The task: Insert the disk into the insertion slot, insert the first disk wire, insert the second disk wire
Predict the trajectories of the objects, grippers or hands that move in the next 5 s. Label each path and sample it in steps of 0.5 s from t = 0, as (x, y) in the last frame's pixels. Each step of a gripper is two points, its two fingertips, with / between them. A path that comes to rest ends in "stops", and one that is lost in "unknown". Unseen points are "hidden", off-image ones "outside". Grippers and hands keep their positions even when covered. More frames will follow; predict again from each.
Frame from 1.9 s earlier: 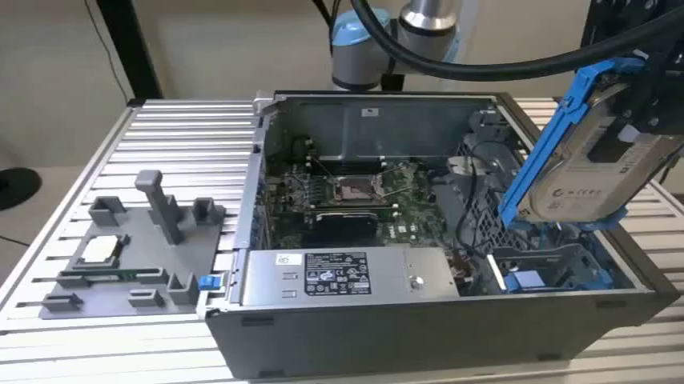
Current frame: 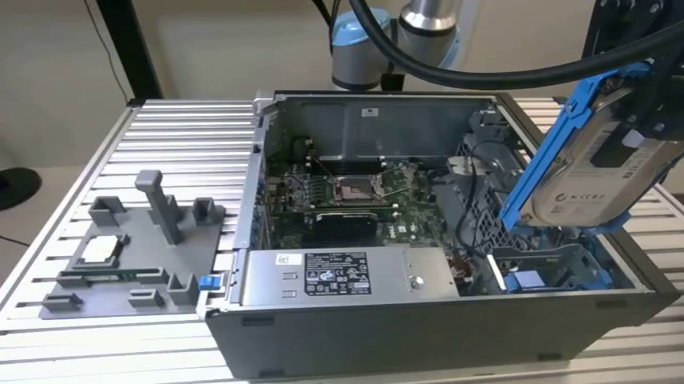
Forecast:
hard disk in blue caddy: (593, 154) (594, 156) (594, 158) (595, 160) (596, 164) (599, 170) (602, 172) (605, 174) (605, 174) (604, 177) (601, 182)
gripper: (600, 155)/(600, 155) (600, 155)/(600, 155) (600, 155)/(600, 155) (600, 157)/(600, 157) (599, 165)/(599, 165) (602, 170)/(602, 170) (608, 172)/(608, 172) (610, 173)/(610, 173) (610, 173)/(610, 173) (609, 175)/(609, 175) (607, 179)/(607, 179)

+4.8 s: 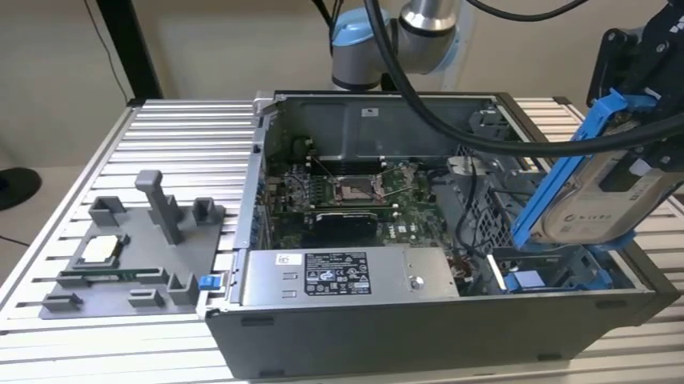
hard disk in blue caddy: (603, 179) (598, 185) (593, 191) (592, 193) (591, 195) (590, 195) (590, 197) (589, 198) stops
gripper: (608, 177)/(608, 177) (604, 184)/(604, 184) (599, 190)/(599, 190) (598, 192)/(598, 192) (598, 193)/(598, 193) (596, 194)/(596, 194) (595, 196)/(595, 196) (594, 197)/(594, 197) (594, 197)/(594, 197) (592, 199)/(592, 199) (588, 200)/(588, 200)

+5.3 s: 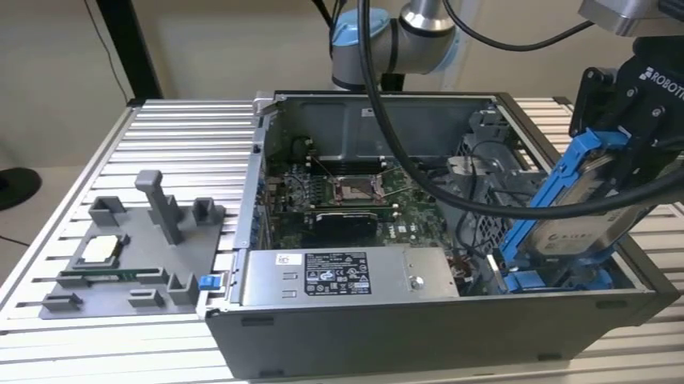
hard disk in blue caddy: (585, 204) (585, 204) (585, 205) (585, 205) (585, 206) (583, 208) (580, 211) (577, 213) (574, 216) (572, 219) (568, 224)
gripper: (588, 201)/(588, 201) (590, 201)/(590, 201) (591, 201)/(591, 201) (591, 201)/(591, 201) (590, 202)/(590, 202) (588, 205)/(588, 205) (585, 207)/(585, 207) (582, 209)/(582, 209) (578, 211)/(578, 211) (574, 214)/(574, 214) (570, 219)/(570, 219)

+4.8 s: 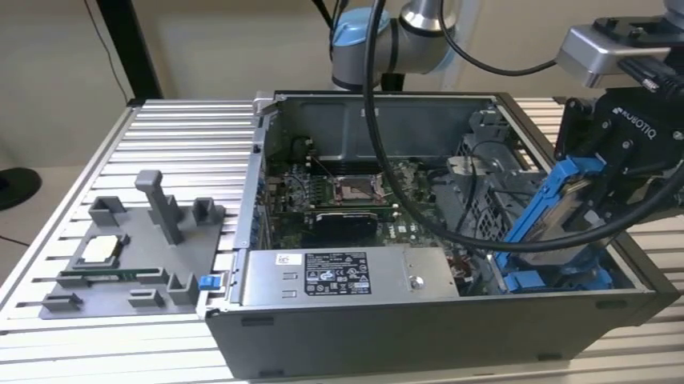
hard disk in blue caddy: (570, 222) (566, 226) (562, 231) (559, 236) (552, 246) (544, 256) (536, 272) (530, 286) stops
gripper: (572, 217)/(572, 217) (567, 223)/(567, 223) (563, 228)/(563, 228) (560, 232)/(560, 232) (560, 232)/(560, 232) (555, 221)/(569, 240) (545, 195)/(592, 260) (545, 195)/(592, 260) (546, 193)/(593, 258) (548, 190)/(596, 255) (552, 183)/(602, 249)

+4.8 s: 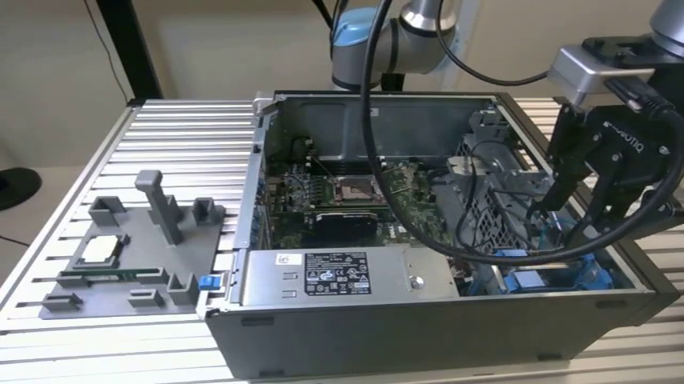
gripper: (550, 186)/(599, 252) (555, 178)/(607, 243) (560, 169)/(615, 234) (562, 167)/(617, 232) (562, 167)/(617, 232) (561, 165)/(615, 230) (558, 162)/(611, 225) (554, 159)/(606, 221) (547, 160)/(595, 219) (541, 162)/(586, 220) (537, 167)/(583, 224)

